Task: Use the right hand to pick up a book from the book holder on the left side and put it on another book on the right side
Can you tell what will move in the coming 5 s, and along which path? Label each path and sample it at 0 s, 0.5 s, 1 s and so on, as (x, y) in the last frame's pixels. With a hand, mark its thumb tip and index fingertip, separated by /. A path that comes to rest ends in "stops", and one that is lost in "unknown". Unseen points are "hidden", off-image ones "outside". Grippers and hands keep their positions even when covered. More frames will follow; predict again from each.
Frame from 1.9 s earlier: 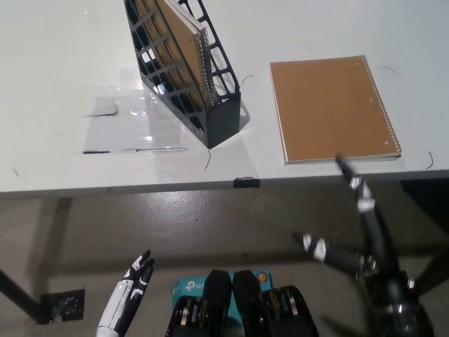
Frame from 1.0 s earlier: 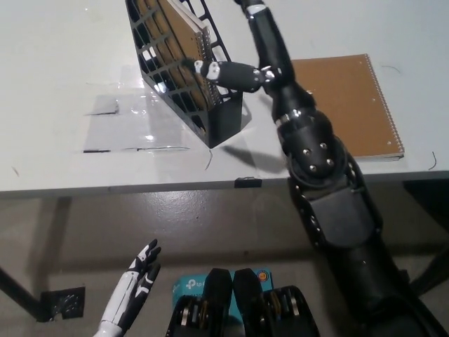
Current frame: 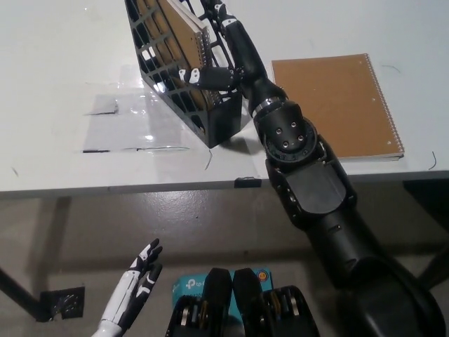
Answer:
brown spiral notebook: (177, 48) (177, 48) (177, 48) (177, 48) (177, 48) (177, 48) (179, 43) (176, 32) (174, 32) (188, 31) (182, 40)
left hand: (160, 265)/(158, 239) (163, 266)/(159, 241) (164, 268)/(159, 243) (165, 268)/(159, 242) (169, 269)/(160, 242) (171, 270)/(160, 242) (172, 271)/(161, 243) (174, 273)/(162, 243) (174, 273)/(163, 244) (171, 272)/(163, 245) (170, 273)/(163, 247)
right hand: (169, 73)/(205, 0) (160, 73)/(200, 7) (168, 99)/(210, 43) (177, 94)/(210, 37) (161, 56)/(197, 11) (162, 76)/(200, 26) (181, 56)/(211, 29) (176, 21)/(205, 6) (179, 4)/(209, 0) (191, 0)/(213, 0) outside

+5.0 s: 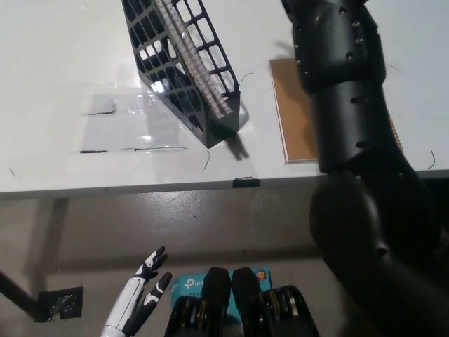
brown spiral notebook: (181, 41) (181, 42) (178, 42) (173, 42) (180, 40) (186, 36) (194, 26) (211, 7) (263, 1) (321, 6) (348, 22)
left hand: (170, 273)/(163, 247) (171, 275)/(164, 249) (173, 276)/(165, 250) (174, 278)/(168, 251) (176, 281)/(168, 254) (177, 280)/(169, 253) (177, 281)/(170, 253) (178, 282)/(170, 255) (180, 286)/(169, 259) (178, 291)/(167, 265) (175, 296)/(166, 268)
right hand: outside outside (162, 76)/(181, 0) (150, 88)/(158, 2) (164, 60)/(175, 0) (179, 40)/(194, 0) (199, 11)/(219, 0) outside outside outside outside

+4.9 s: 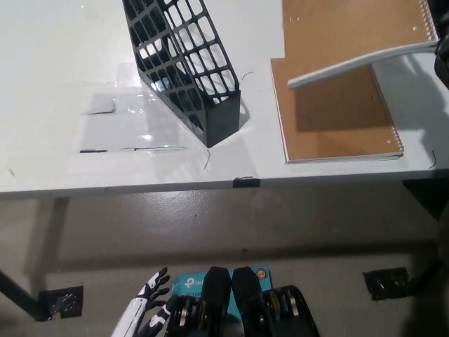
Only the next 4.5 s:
brown spiral notebook: (354, 8) (331, 61) (315, 101) (330, 94) (328, 93) (323, 95) stops
left hand: (176, 296)/(166, 268) (170, 296)/(165, 269) (166, 296)/(164, 269) (166, 297)/(164, 269) (162, 297)/(161, 268) (158, 294)/(156, 267) (157, 292)/(155, 265) (159, 274)/(157, 247) (155, 246)/(155, 217) (149, 228)/(149, 199)
right hand: outside outside (356, 62)/(359, 74) (372, 55)/(374, 70) (383, 46)/(397, 50) outside (423, 65)/(448, 25) (399, 124)/(446, 80) (350, 195)/(413, 134) (311, 212)/(370, 131)

